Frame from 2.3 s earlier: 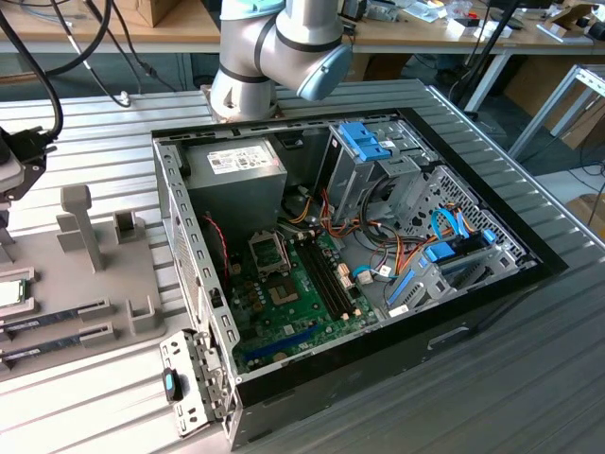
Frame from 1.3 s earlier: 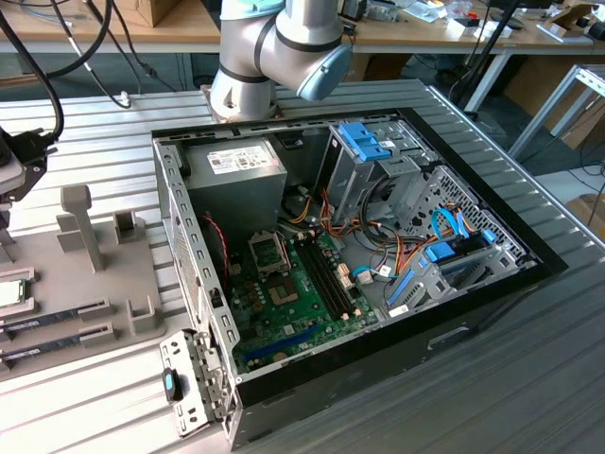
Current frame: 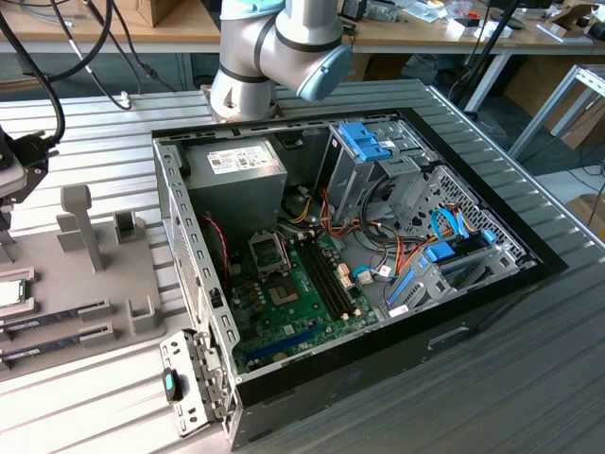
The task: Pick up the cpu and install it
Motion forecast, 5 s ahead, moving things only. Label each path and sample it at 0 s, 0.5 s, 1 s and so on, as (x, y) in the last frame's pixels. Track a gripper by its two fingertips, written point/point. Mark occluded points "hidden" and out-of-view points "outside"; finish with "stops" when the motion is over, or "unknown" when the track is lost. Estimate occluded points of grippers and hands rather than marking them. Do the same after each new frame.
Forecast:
gripper: (4, 226)/(3, 226) (4, 227)/(4, 227) (5, 227)/(4, 227) (5, 228)/(5, 228) (5, 228)/(5, 228) (6, 228)/(5, 228) (3, 230)/(2, 230) outside outside stops

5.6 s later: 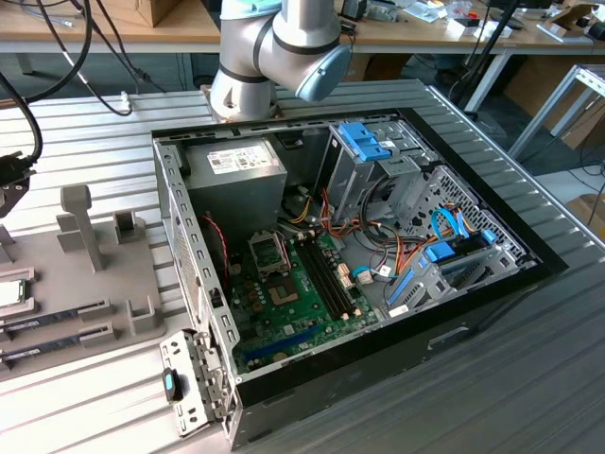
gripper: outside outside outside outside (5, 237)/outside (9, 237)/outside (9, 237)/outside (9, 242)/outside stops

